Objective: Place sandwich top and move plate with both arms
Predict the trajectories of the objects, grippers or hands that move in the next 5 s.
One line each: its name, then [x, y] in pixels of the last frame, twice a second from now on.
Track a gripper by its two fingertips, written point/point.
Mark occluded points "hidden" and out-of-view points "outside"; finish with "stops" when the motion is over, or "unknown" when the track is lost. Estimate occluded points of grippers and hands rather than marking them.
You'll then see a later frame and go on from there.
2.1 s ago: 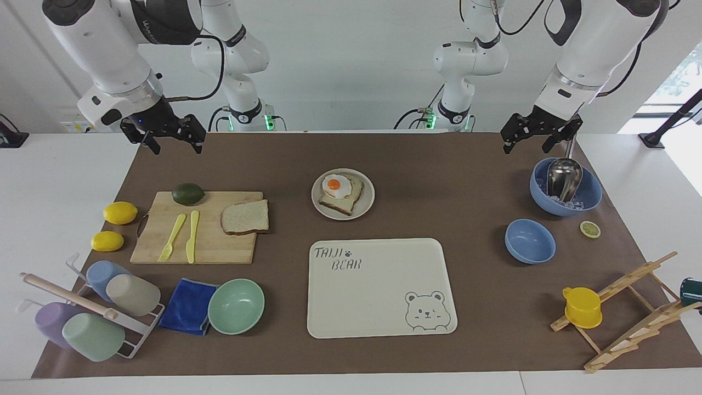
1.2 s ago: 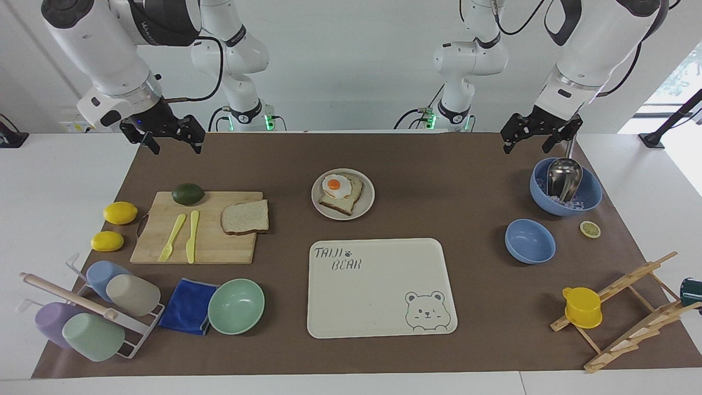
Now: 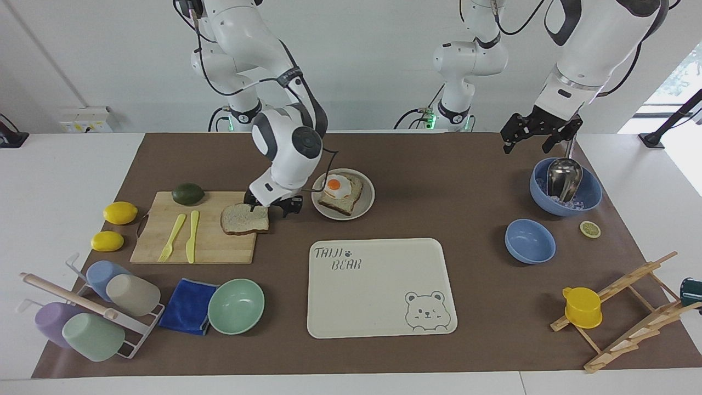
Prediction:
plain bread slice: [245, 217] [245, 217] [245, 217] [245, 217] [244, 218] [266, 194] [287, 167] [320, 176] [326, 183] [333, 184] [346, 186]
robot's right gripper: [252, 210]/[282, 215] [255, 213]/[282, 220] [251, 209]/[278, 215] [251, 208]/[272, 213] [256, 207]/[261, 208] [271, 177]/[275, 178] [292, 152]/[296, 153] [323, 160]/[326, 160] [328, 170]/[331, 170] [336, 170]/[342, 170] [331, 169]/[358, 170]

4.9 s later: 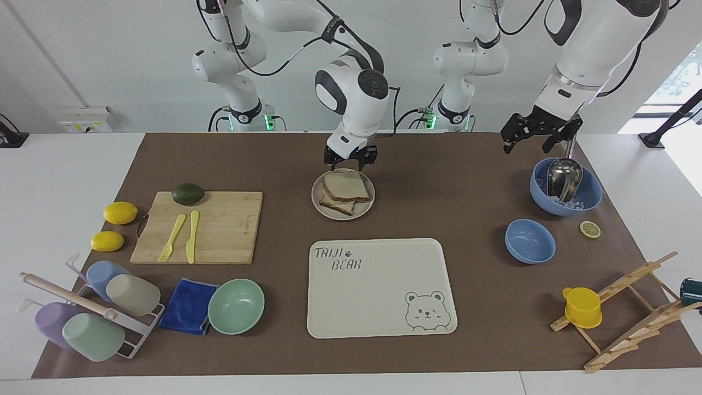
robot's left gripper: [509, 151]/[544, 150] [509, 151]/[544, 150] [507, 151]/[543, 150] [488, 161]/[522, 160] [448, 175]/[480, 175] [419, 187]/[449, 189] [392, 194]/[421, 196] [375, 191]/[401, 192] [369, 191]/[392, 191] [370, 191]/[390, 191] [369, 193]/[386, 193]
robot's right gripper: [333, 169]/[358, 169] [290, 177]/[323, 179] [213, 156]/[249, 161] [175, 140]/[215, 142] [155, 146]/[194, 145] [143, 145]/[181, 145] stops

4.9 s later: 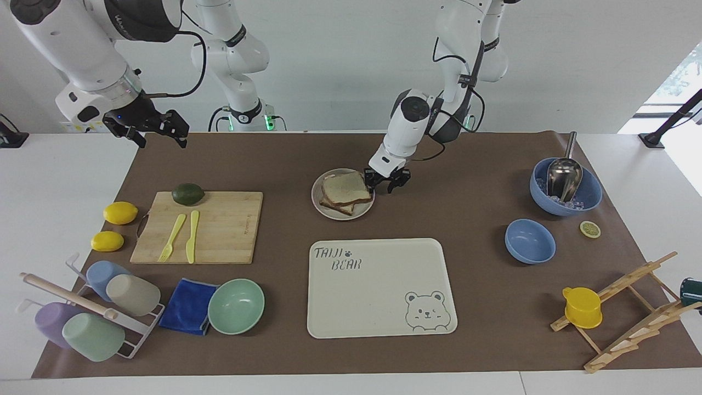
plain bread slice: [347, 188] [347, 188] [349, 189] [351, 192] [360, 199] [367, 221] [375, 251] [381, 265] [386, 269] stops
round beige plate: [343, 194] [344, 194] [346, 196] [347, 198] [356, 205] [364, 227] [372, 257] [377, 271] [381, 276] stops
bread slice with fried egg: [341, 193] [342, 194] [344, 196] [346, 198] [354, 206] [362, 228] [370, 258] [375, 272] [379, 276] stops
robot's left gripper: [370, 192]/[386, 192] [368, 195]/[382, 196] [372, 196]/[373, 196] [373, 196]/[374, 196] [386, 198]/[387, 198] [404, 216]/[406, 216] [406, 252]/[408, 252] [411, 264]/[413, 264] [415, 271]/[416, 271] [411, 271]/[422, 270] [427, 274]/[455, 273]

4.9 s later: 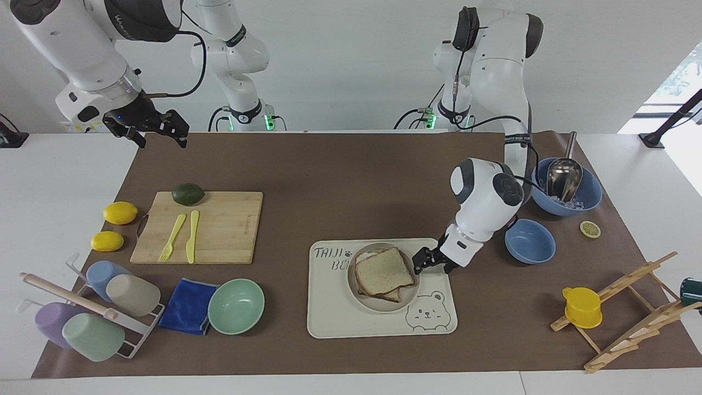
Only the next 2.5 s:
robot's left gripper: [418, 272]/[444, 271] [459, 267]/[487, 264] [491, 206]/[526, 204] [502, 145]/[538, 142] [505, 147]/[541, 146] [517, 145]/[552, 144]

